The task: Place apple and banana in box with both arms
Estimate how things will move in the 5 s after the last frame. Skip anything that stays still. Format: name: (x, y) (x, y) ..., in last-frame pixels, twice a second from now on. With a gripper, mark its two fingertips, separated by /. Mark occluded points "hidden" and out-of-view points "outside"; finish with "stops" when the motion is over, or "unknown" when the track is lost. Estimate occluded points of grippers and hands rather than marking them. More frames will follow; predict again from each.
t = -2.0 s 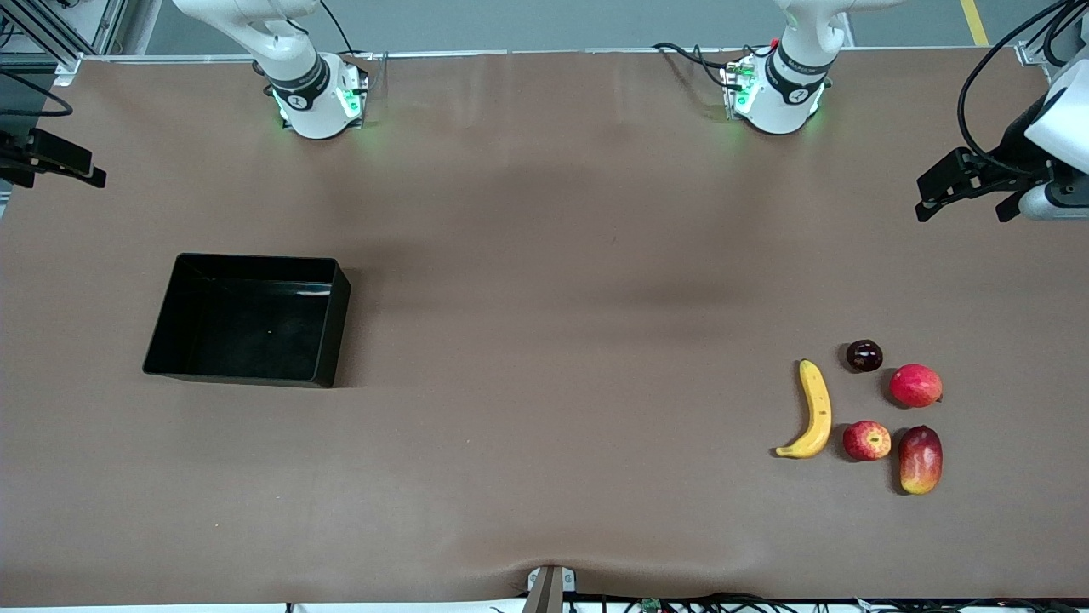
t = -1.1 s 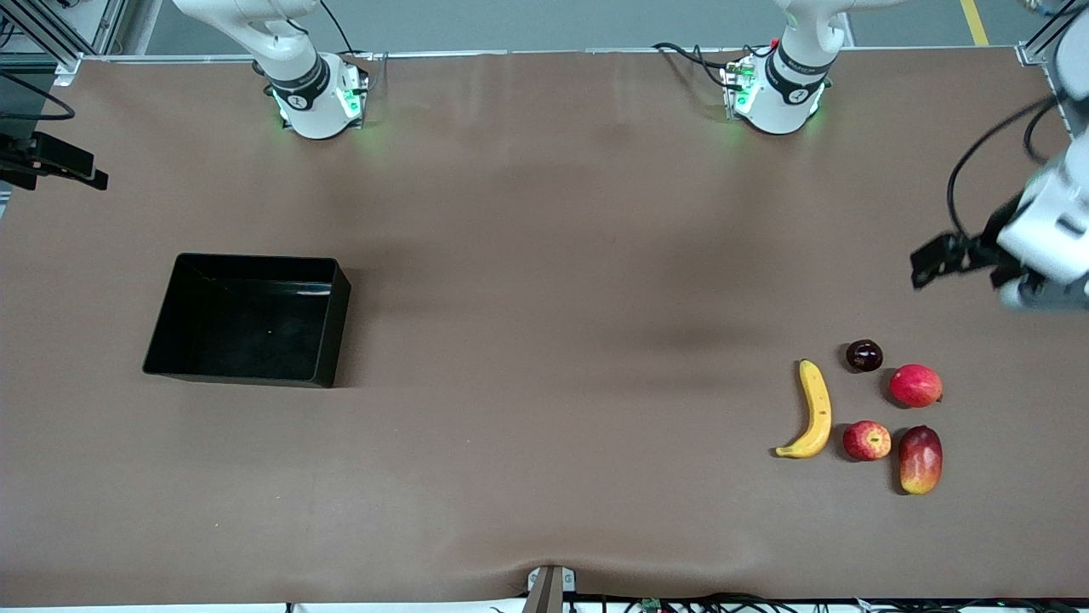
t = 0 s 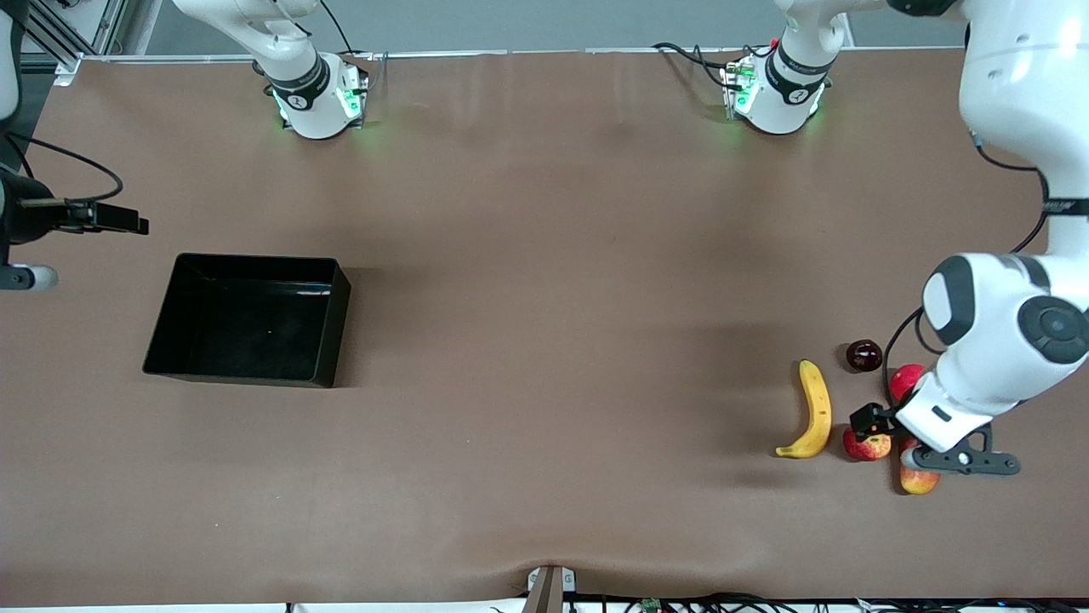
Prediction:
black box: (248, 318) (248, 318) (248, 318) (250, 314) (255, 303) (271, 287) (356, 288) (492, 297) (558, 305) (584, 310) (584, 310)
red apple: (866, 441) (866, 441) (866, 441) (866, 441) (866, 441) (866, 441) (872, 435) (871, 416) (800, 383) hidden (668, 342)
robot's left gripper: (860, 438)/(918, 442) (862, 450)/(917, 456) (857, 447)/(910, 453) (852, 444)/(904, 450) (848, 441)/(899, 446) (854, 442)/(888, 446) (859, 438)/(894, 442) (860, 413)/(900, 418) (758, 377)/(795, 376) (681, 354)/(717, 348) (648, 339)/(684, 333)
robot's right gripper: (84, 226)/(144, 227) (116, 264)/(169, 266) (123, 313)/(171, 311) (146, 318)/(177, 315) (170, 310)/(174, 310) (176, 288)/(179, 288) (274, 276)/(277, 277) (409, 282)/(412, 282) (483, 290)/(485, 290) (490, 291)/(511, 294) (363, 260)/(411, 275)

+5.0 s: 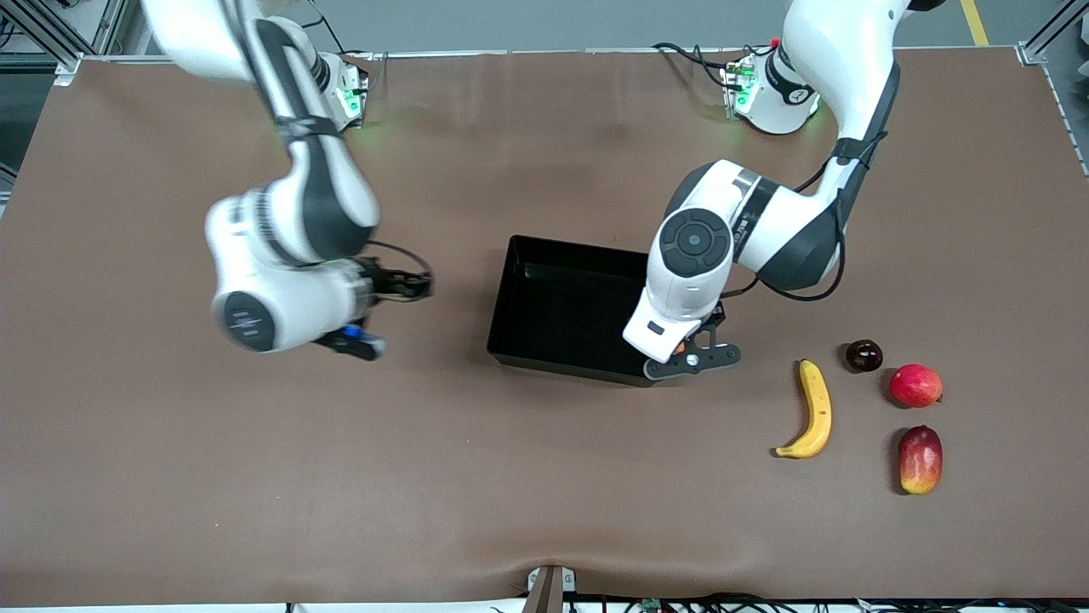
red apple: (670, 344) (642, 323) (621, 307) (619, 301) hidden (618, 296) stops
yellow banana: (813, 412) (813, 412) (813, 412) (813, 412) (813, 412) (813, 412) (813, 412) (807, 410) (802, 412) (795, 406) (710, 362)
robot's left gripper: (651, 340)/(686, 334) (619, 323)/(653, 319) (605, 305)/(635, 304) (603, 299)/(634, 297) (606, 306)/(655, 300) (744, 350)/(800, 350) (800, 398)/(850, 406) (792, 411)/(824, 415) (801, 415)/(819, 417) (797, 408)/(816, 412) (723, 361)/(744, 363)
robot's right gripper: (378, 262)/(426, 276) (253, 267)/(301, 294) (217, 275)/(265, 304) (200, 258)/(255, 283) (129, 222)/(195, 228) (99, 224)/(165, 214) (84, 221)/(149, 208) stops

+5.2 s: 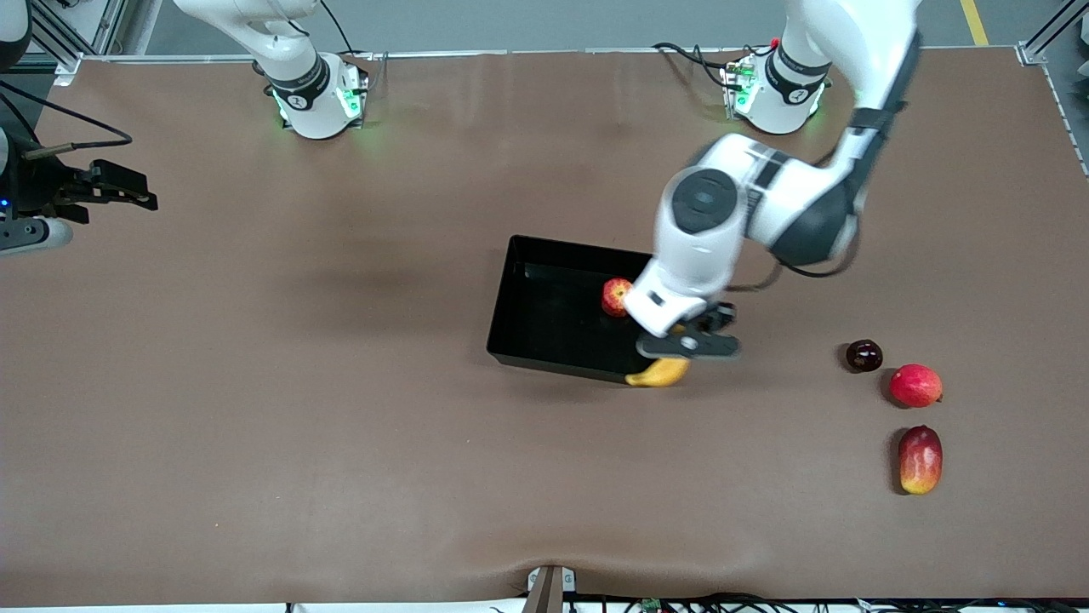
yellow banana: (669, 341) (601, 321) (558, 310) stops
robot's left gripper: (670, 337)/(690, 337) (592, 319)/(610, 319) (558, 307)/(576, 308) (554, 307)/(570, 308) (552, 313)/(568, 314) (536, 321)/(579, 323) (604, 332)/(661, 326) (734, 325)/(802, 314) (827, 296)/(900, 284) (874, 249)/(948, 242) (883, 212)/(958, 212)

